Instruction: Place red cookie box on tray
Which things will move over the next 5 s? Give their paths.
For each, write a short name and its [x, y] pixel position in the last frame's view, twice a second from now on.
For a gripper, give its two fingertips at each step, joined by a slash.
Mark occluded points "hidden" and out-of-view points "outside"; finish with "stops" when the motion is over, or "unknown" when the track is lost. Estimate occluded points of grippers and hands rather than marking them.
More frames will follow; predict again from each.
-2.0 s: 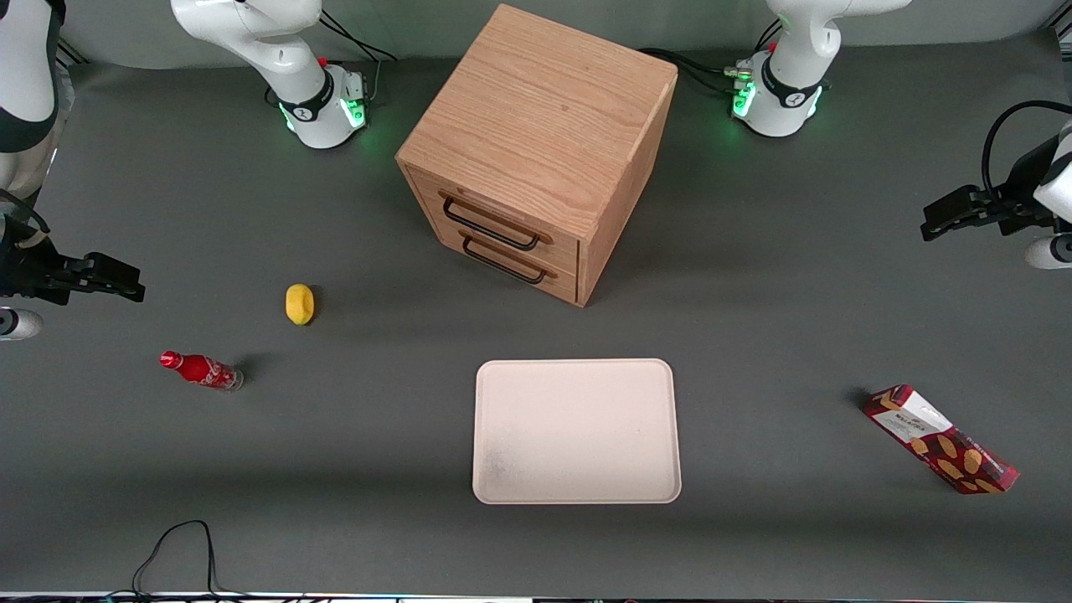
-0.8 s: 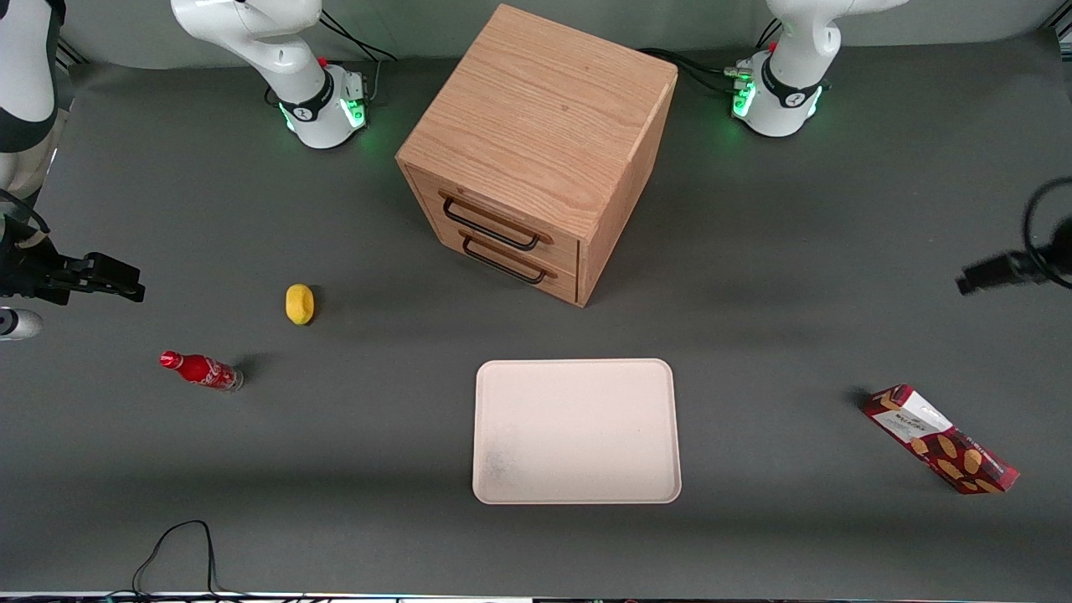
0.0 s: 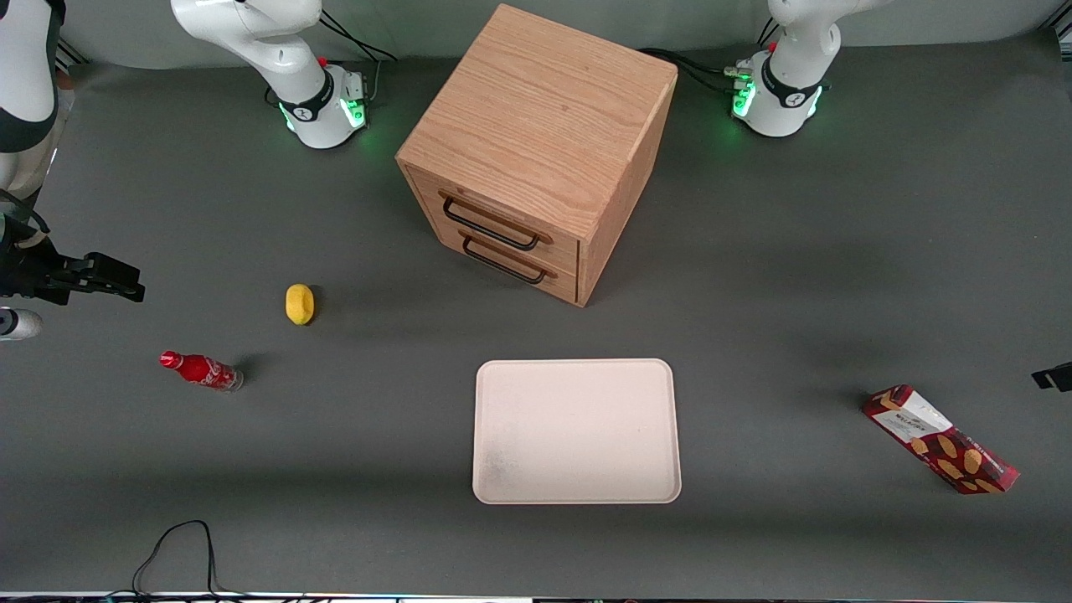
red cookie box: [940, 441] [940, 441] [940, 441] [940, 441] [940, 441] [943, 441] [1011, 412] [1023, 380] [991, 348] [861, 325] [741, 316]
gripper: [1036, 381]/outside [1025, 406]/[1065, 371] [979, 432]/[1012, 397] [941, 455]/[970, 422] [934, 448]/[951, 429] [945, 439]/[946, 438] [1001, 416]/[1002, 415] outside [1059, 336]/[1061, 334] [849, 329]/[850, 328] [749, 313]/[750, 313]

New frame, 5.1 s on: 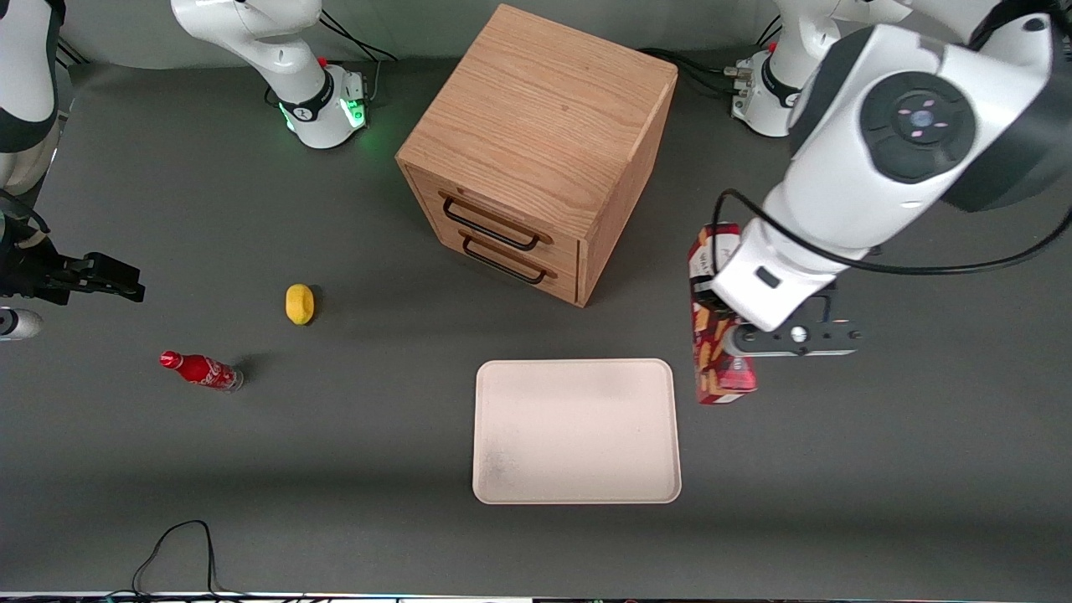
red cookie box: [720, 315] [666, 389] [655, 419] stops
gripper: [727, 314]/[730, 314] [668, 388]/[670, 388] [654, 421]/[656, 421] [653, 424]/[654, 424] [641, 425]/[674, 422] [658, 380]/[715, 374] [765, 278]/[837, 265] [853, 301]/[921, 290] [903, 294]/[971, 284] [926, 275]/[995, 264] [907, 272]/[975, 263]

